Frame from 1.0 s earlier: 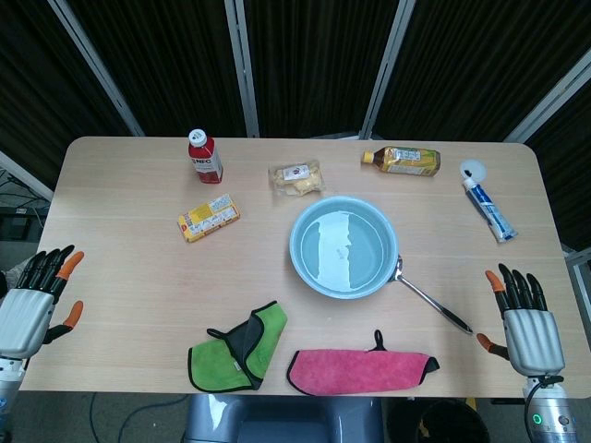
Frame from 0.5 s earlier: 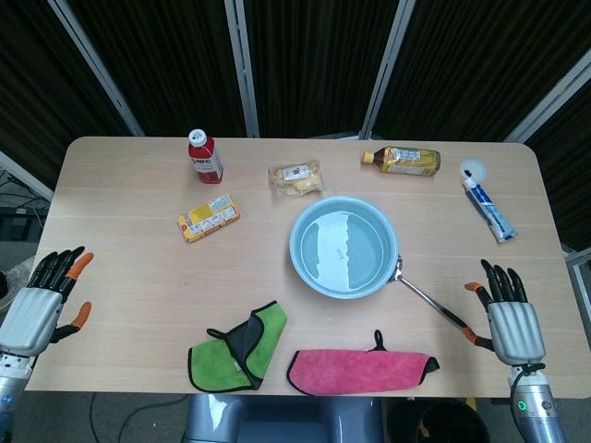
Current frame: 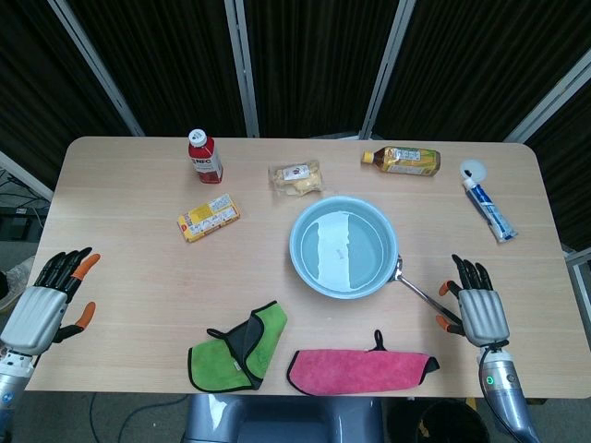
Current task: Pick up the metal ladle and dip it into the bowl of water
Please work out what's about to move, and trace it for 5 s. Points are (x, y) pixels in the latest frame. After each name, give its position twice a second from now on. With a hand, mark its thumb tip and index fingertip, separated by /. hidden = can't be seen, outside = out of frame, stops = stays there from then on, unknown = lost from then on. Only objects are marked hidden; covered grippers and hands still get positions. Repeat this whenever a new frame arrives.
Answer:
metal ladle: (424, 295) (424, 295) (424, 295) (424, 295) (424, 295) (426, 298) (436, 304) (451, 312) (464, 319) (471, 322) (461, 322)
left robot hand: (92, 304)/(98, 256) (98, 304)/(105, 257) (97, 301)/(106, 255) (95, 299)/(104, 254) (92, 297)/(102, 251) (92, 296)/(102, 251) (92, 298)/(102, 252) (94, 299)/(103, 254) (98, 302)/(108, 257) (102, 305)/(114, 260) (105, 306)/(118, 262)
right robot hand: (438, 317)/(440, 293) (434, 309)/(437, 288) (428, 311)/(430, 289) (424, 313)/(427, 293) (424, 309)/(426, 294) (426, 307)/(428, 298) (437, 310)/(438, 302) (454, 319)/(454, 310) (467, 325)/(468, 317) (477, 330)/(479, 322) (469, 330)/(472, 323)

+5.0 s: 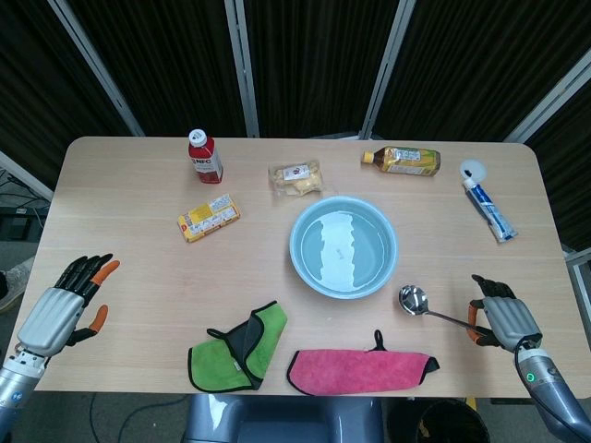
metal ladle: (461, 322) (478, 317) (467, 314) (435, 308) (400, 294) (383, 281) (381, 272) (371, 279) (368, 281) (368, 276) (373, 273)
left robot hand: (105, 306)/(118, 262) (109, 308)/(123, 265) (110, 310)/(123, 266) (105, 308)/(118, 263) (98, 302)/(109, 257) (97, 298)/(108, 253) (98, 295)/(107, 250) (96, 296)/(106, 251) (90, 296)/(101, 250) (94, 301)/(105, 255) (97, 301)/(108, 256)
right robot hand: (469, 330)/(472, 323) (488, 326)/(490, 319) (477, 323)/(480, 316) (446, 316)/(448, 309) (410, 302)/(413, 294) (393, 287)/(395, 280) (392, 278)/(393, 270) (382, 285)/(383, 278) (377, 288)/(379, 281) (379, 282)/(380, 275) (386, 280)/(388, 272)

